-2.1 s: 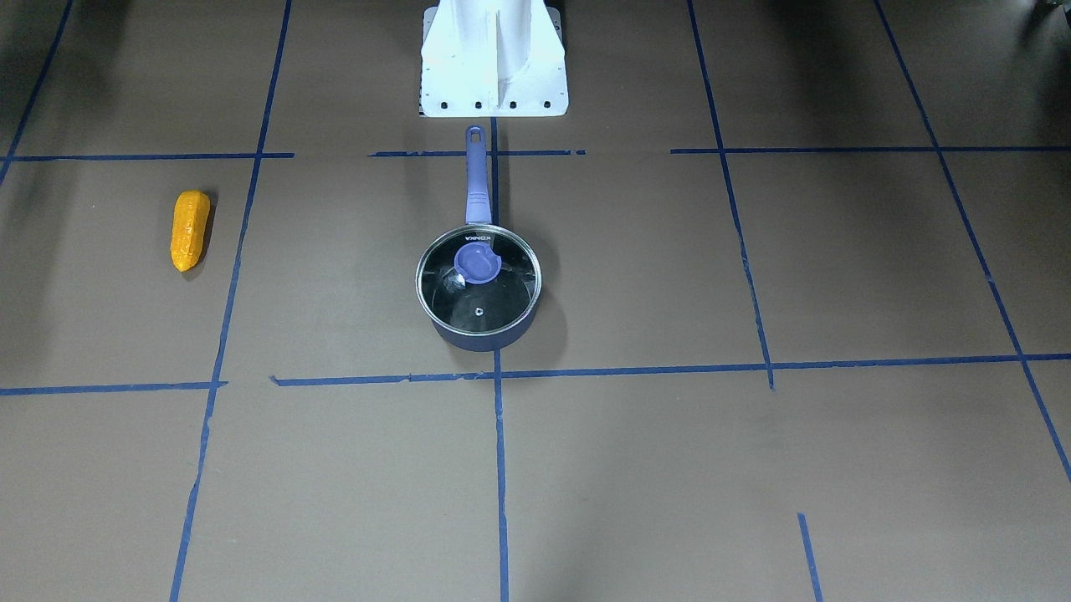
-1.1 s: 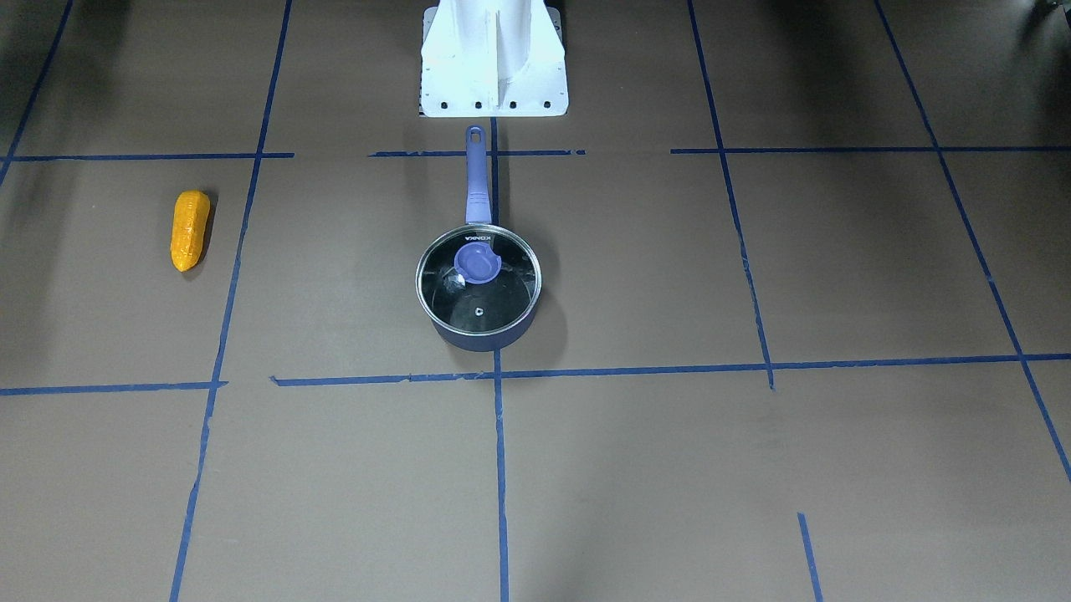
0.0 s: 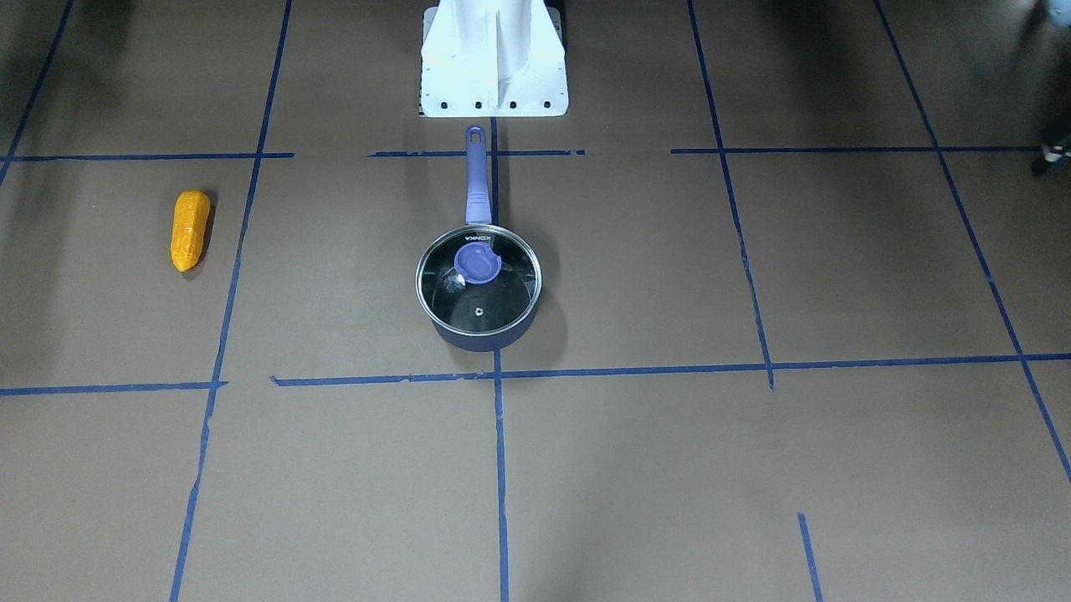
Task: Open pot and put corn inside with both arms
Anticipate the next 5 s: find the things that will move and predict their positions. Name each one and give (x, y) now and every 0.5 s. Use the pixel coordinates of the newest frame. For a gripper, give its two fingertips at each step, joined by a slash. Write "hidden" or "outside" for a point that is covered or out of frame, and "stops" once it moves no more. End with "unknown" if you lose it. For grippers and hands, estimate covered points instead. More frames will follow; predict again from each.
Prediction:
glass lid with blue knob: (479, 278) (479, 278) (479, 278) (479, 278) (479, 278) (479, 278) (479, 278) (479, 278) (478, 278) (476, 280) (501, 277)
robot's left gripper: outside/(1029, 176) (968, 153)/(899, 143) (827, 126)/(754, 121) (694, 134)/(620, 133) (578, 179)/(506, 180) (514, 219)/(444, 221) (511, 250)/(443, 252) (512, 268)/(446, 270) (510, 266)/(446, 268) (500, 265)/(448, 267) (494, 258)/(449, 260)

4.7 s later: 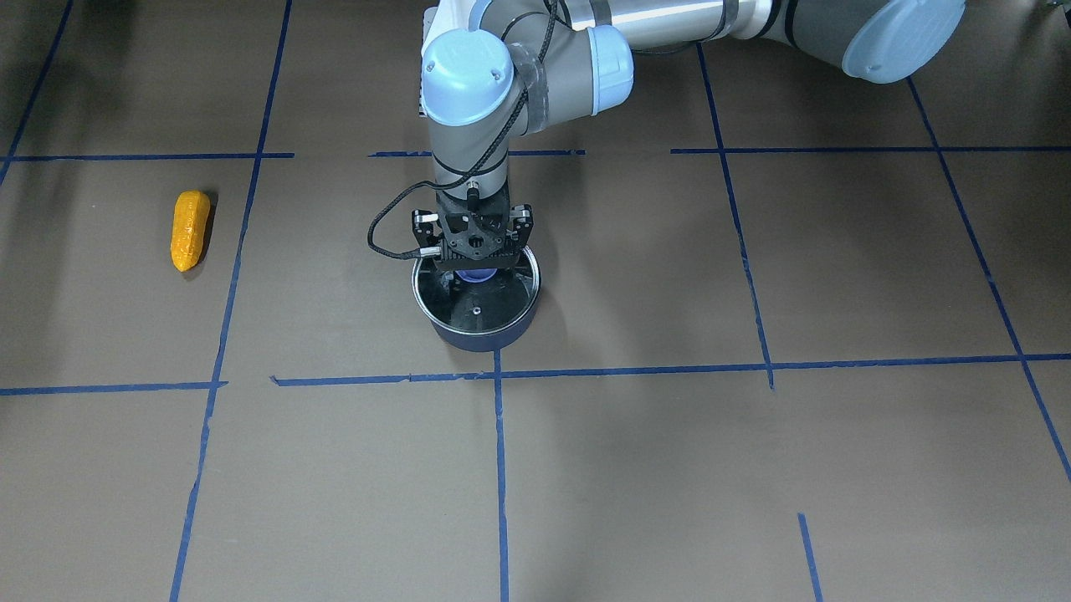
glass lid with blue knob: (475, 281) (523, 273) (571, 265) (620, 256) (644, 258) (656, 264) (659, 273) (662, 282) stops
robot's left gripper: (496, 264)/(450, 267) (502, 248)/(456, 251) (568, 243)/(523, 245) (641, 239)/(597, 240) (667, 241)/(624, 244) (678, 242)/(636, 245) (685, 253)/(645, 255) (682, 271)/(644, 273) (688, 266)/(633, 268) (695, 244)/(637, 246) (712, 208)/(651, 213)
robot's right gripper: outside outside outside outside outside (46, 251)/outside (133, 247)/(69, 253) (155, 243)/(92, 250) (159, 243)/(96, 249) (197, 242)/(136, 245) (216, 228)/(158, 230)

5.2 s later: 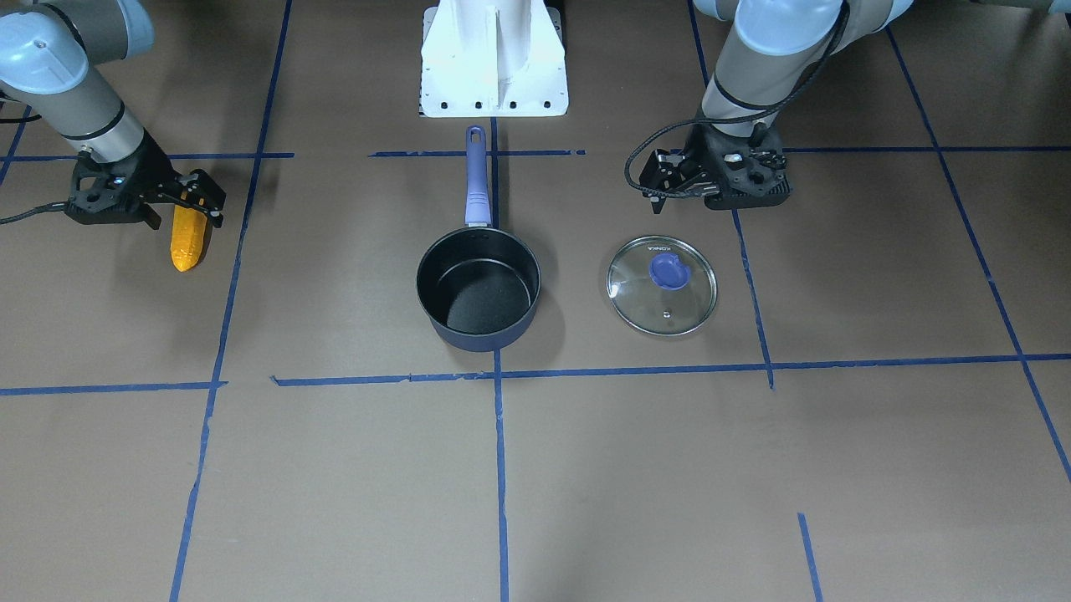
yellow corn cob: (191, 231) (189, 231) (187, 232) (213, 230) (269, 225) (325, 220) (376, 233) (425, 252) (468, 273) (490, 296) (490, 296)
robot's left gripper: (715, 207)/(654, 212) (730, 205)/(668, 210) (746, 204)/(682, 211) (791, 198)/(724, 206) (883, 196)/(808, 201) (960, 197)/(885, 196) (1031, 227)/(959, 220) outside/(1026, 214) outside/(1050, 206) outside/(1059, 202) outside
robot's right gripper: (219, 224)/(161, 226) (222, 225)/(165, 226) (214, 230)/(167, 230) (205, 230)/(182, 231) (228, 227)/(202, 227) (330, 219)/(302, 218) (424, 232)/(396, 230) (470, 251)/(444, 248) (484, 254)/(452, 250) (501, 248)/(436, 242) (432, 254)/(361, 254)

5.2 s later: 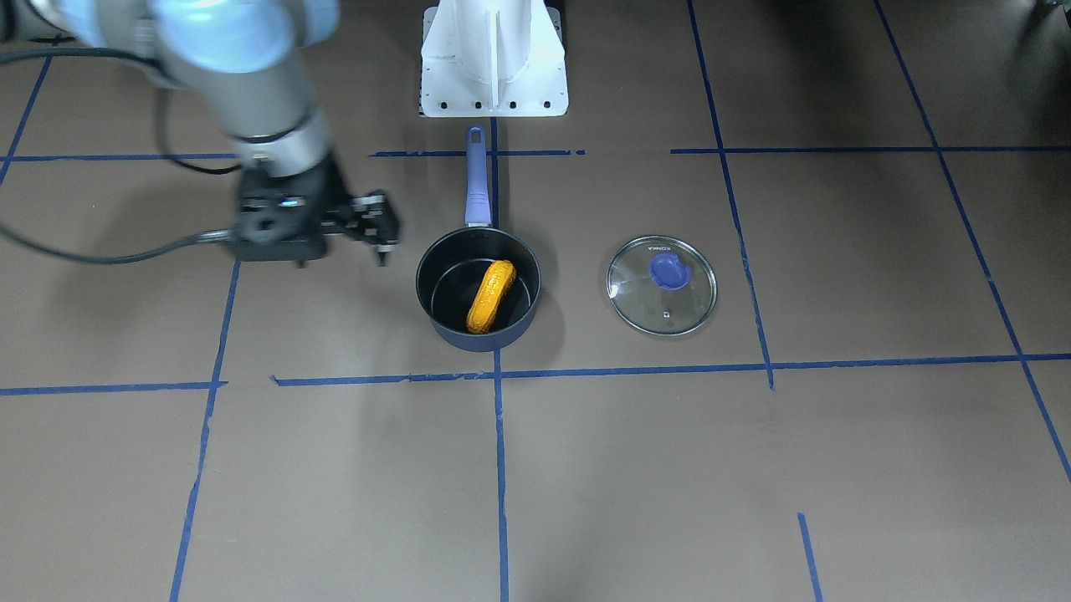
robot's right gripper: (384, 259)/(311, 262) (206, 280)/(123, 289) (18, 272)/outside outside outside outside outside outside stops

